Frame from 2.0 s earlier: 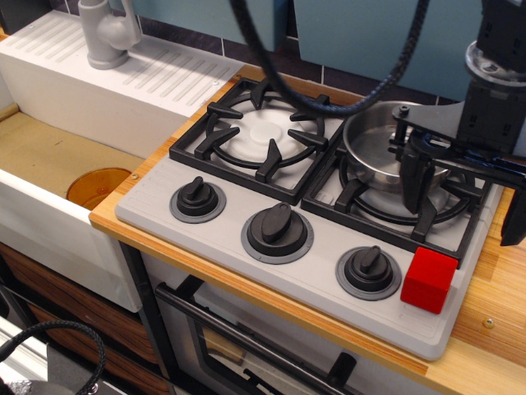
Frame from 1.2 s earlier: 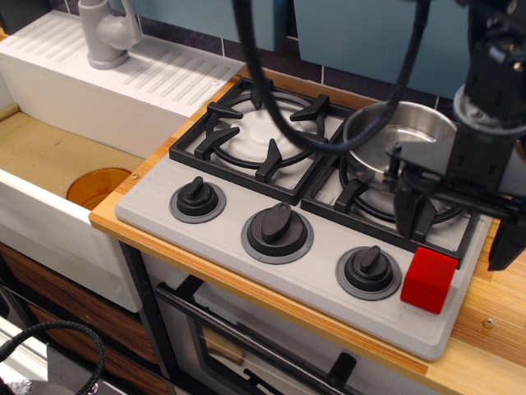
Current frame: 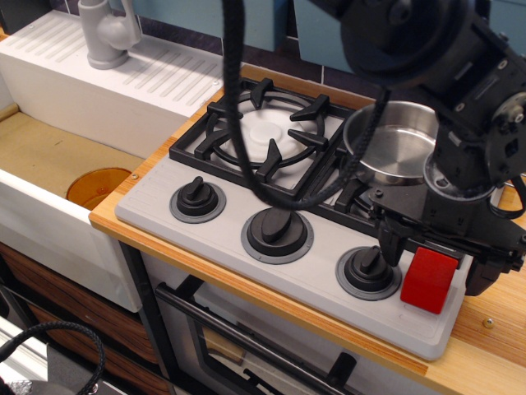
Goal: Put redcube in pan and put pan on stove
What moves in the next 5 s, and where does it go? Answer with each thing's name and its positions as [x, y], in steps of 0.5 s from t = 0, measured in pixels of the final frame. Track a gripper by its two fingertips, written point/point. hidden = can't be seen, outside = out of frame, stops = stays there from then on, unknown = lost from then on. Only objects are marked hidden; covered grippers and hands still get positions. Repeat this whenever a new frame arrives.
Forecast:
red cube: [429, 280] [429, 280] [434, 276] [438, 237] [448, 129] [442, 99] [434, 111] [414, 152] [390, 146] stops
black robot gripper: [390, 265]/[473, 295] [396, 282]/[473, 312] [402, 282]/[460, 306] [403, 240]/[465, 265] [412, 137]/[473, 159] [413, 105]/[465, 126] [408, 118]/[456, 137] [409, 135]/[470, 160] [395, 123]/[460, 154] [370, 86]/[433, 118] [339, 93]/[397, 124]

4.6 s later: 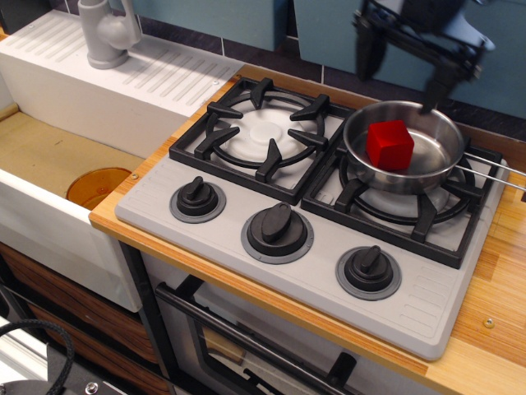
red cube: [390, 146] [390, 146] [393, 145] [401, 144] [409, 146] [414, 154] [419, 162] [437, 132] [397, 83] [356, 69] [317, 66]
steel pan with wire handle: [404, 148] [404, 148] [404, 148] [404, 148] [405, 151] [409, 158] [413, 165] [424, 134] [377, 83] [336, 68] [298, 65]
black robot gripper: [365, 79]/[427, 111] [333, 96]/[389, 127] [313, 115]/[366, 145] [314, 135]/[366, 163] [323, 142]/[371, 162] [334, 145]/[367, 159] [346, 148]/[362, 156] [356, 111]/[372, 117] [316, 61]/[331, 68] [281, 49]/[295, 56] [246, 48]/[258, 55]

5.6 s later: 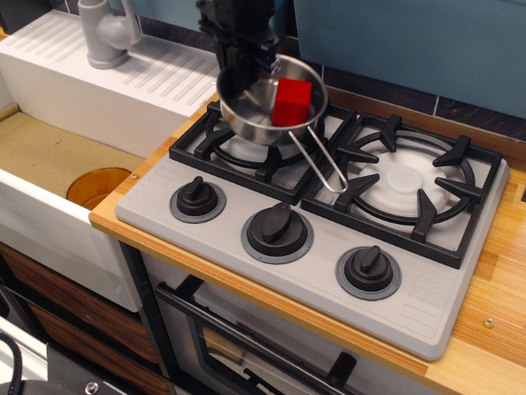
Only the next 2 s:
red cube: [293, 103] [282, 112] stops
steel pan with wire handle: [273, 101] [262, 114] stops
black robot gripper: [224, 89]/[233, 95] [215, 105]/[226, 113] [209, 102]/[239, 119] [209, 75]/[251, 96] [223, 35]/[267, 56]

